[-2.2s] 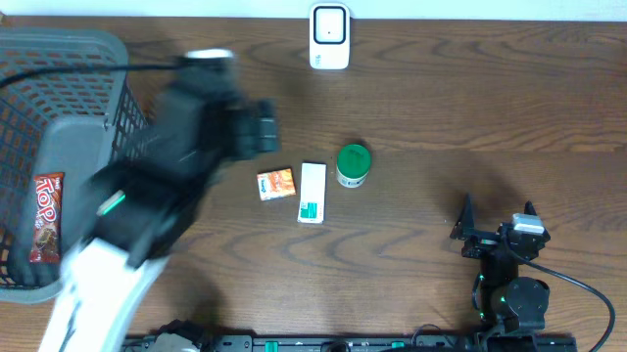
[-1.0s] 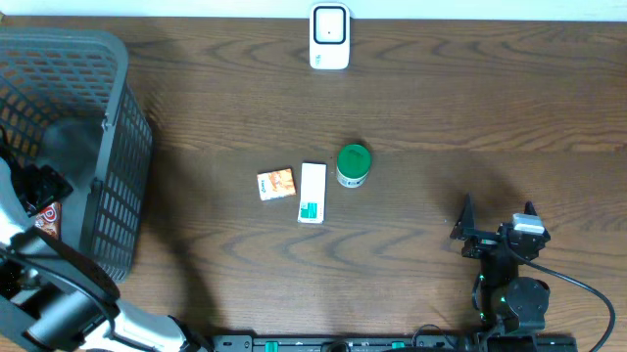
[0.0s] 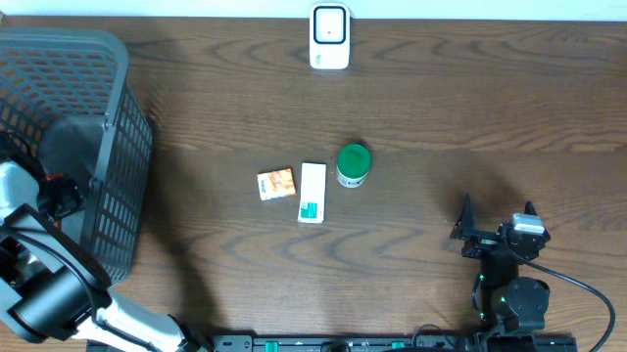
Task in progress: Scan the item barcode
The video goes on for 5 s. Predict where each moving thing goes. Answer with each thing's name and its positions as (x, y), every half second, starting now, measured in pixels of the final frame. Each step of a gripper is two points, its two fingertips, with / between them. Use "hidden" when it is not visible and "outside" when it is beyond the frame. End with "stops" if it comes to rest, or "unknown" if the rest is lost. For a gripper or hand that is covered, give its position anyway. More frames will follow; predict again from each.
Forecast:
red wrapped candy bar: (53, 214) (58, 209) (59, 182) (56, 122) (173, 134) (303, 178) (322, 191) (320, 196) (331, 205) (341, 210) (341, 210)
robot's left gripper: (29, 229)/(76, 208) (48, 218)/(76, 203) (67, 208)/(70, 207) outside/(4, 114) (215, 144)/(217, 143) (320, 183)/(321, 182) (328, 197)/(329, 196) (328, 198)/(328, 196) (309, 194)/(313, 175) (291, 197)/(303, 180) (267, 171)/(311, 188)

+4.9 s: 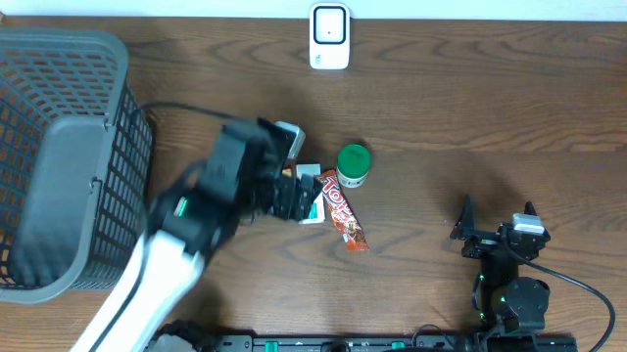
red wrapped candy bar: (341, 210) (341, 210) (341, 210) (341, 210) (341, 210) hidden hidden hidden hidden (327, 261) (339, 255)
robot's left gripper: (279, 173)/(318, 186) (174, 187)/(230, 194) (183, 185)/(238, 191) (184, 185)/(238, 190) (181, 193)/(236, 198) (180, 197)/(234, 203) (175, 209)/(228, 215) stops
robot's right gripper: (469, 195)/(524, 201) (431, 207)/(478, 198) (397, 243)/(435, 231) (308, 271)/(345, 236) (329, 258)/(356, 228) (344, 241)/(366, 223) (350, 235)/(350, 235) (345, 251)/(345, 251) (328, 258)/(328, 258) (343, 281)/(343, 281) (366, 256)/(389, 256)

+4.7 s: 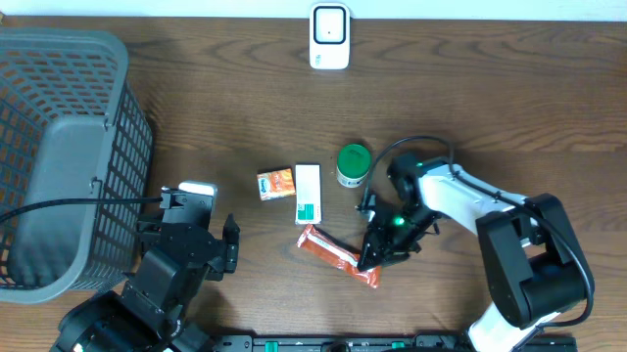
robot's right gripper: (360, 269)/(368, 269) (383, 248)/(383, 248) (359, 223)/(359, 223) (326, 247)/(326, 247) (315, 257)/(315, 257) (311, 263)/(311, 263) (327, 258)/(359, 246) (362, 262)/(401, 244) (348, 269)/(382, 248) (342, 275)/(375, 258) (335, 268)/(361, 258)

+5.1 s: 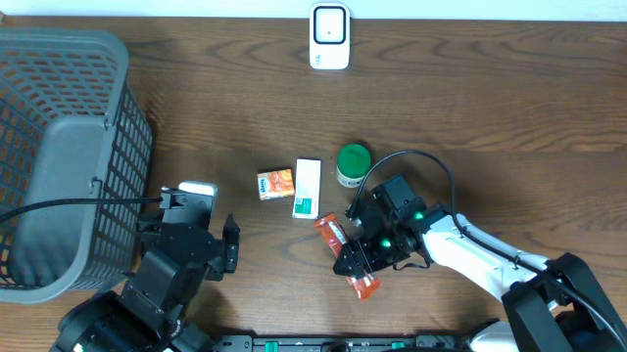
red wrapped candy bar: (347, 256) (345, 259) (342, 259) (345, 255) (359, 249) (351, 263) (348, 256) (352, 186) (356, 115) (360, 44) (363, 37)
robot's right gripper: (337, 271)/(360, 263) (338, 276)/(358, 270) (341, 272)/(350, 271) (345, 272)/(345, 272) (363, 260)/(363, 260) (356, 278)/(356, 278) (359, 279)/(359, 279) (357, 185)/(357, 185) (375, 49)/(375, 49) (371, 17)/(371, 17) (370, 45)/(370, 45)

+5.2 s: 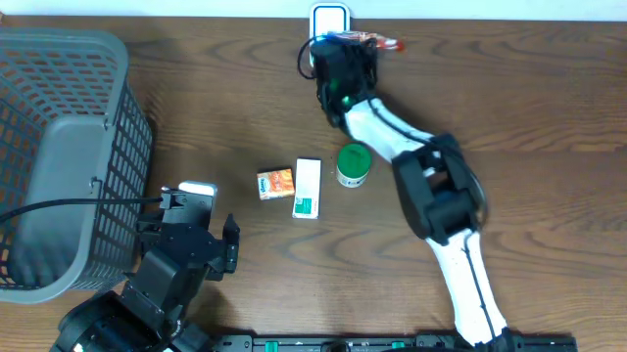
red wrapped candy bar: (364, 40) hidden (606, 184) (610, 222) stops
white jar with green lid: (353, 165) (353, 165) (353, 165) (353, 165) (353, 165) (353, 165) (354, 165) (357, 165) (361, 166) (365, 167) (368, 168)
robot's right gripper: (375, 39)/(375, 39) (559, 63)/(559, 63) (613, 186)/(615, 186) (576, 155)/(624, 184) (384, 102)/(431, 112) (342, 134)/(387, 150) (334, 147)/(376, 163) (335, 161)/(377, 174) (338, 165)/(376, 174) (344, 181)/(386, 190) (343, 169)/(390, 159)

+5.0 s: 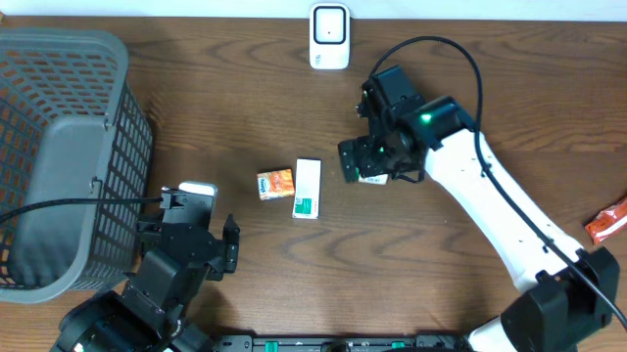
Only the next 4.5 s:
white jar with green lid: (368, 168) (368, 169) (368, 170) (369, 173) (349, 155) (328, 142) (322, 130) (316, 119) (308, 112) (301, 116)
robot's right gripper: (343, 169)/(390, 159) (342, 171)/(366, 132) (343, 189)/(359, 153) (347, 179)/(357, 158) (324, 156)/(336, 136) (303, 137)/(315, 116) (310, 138)/(323, 119) (300, 119)/(314, 101) (290, 99)/(305, 82) (280, 117)/(297, 101)

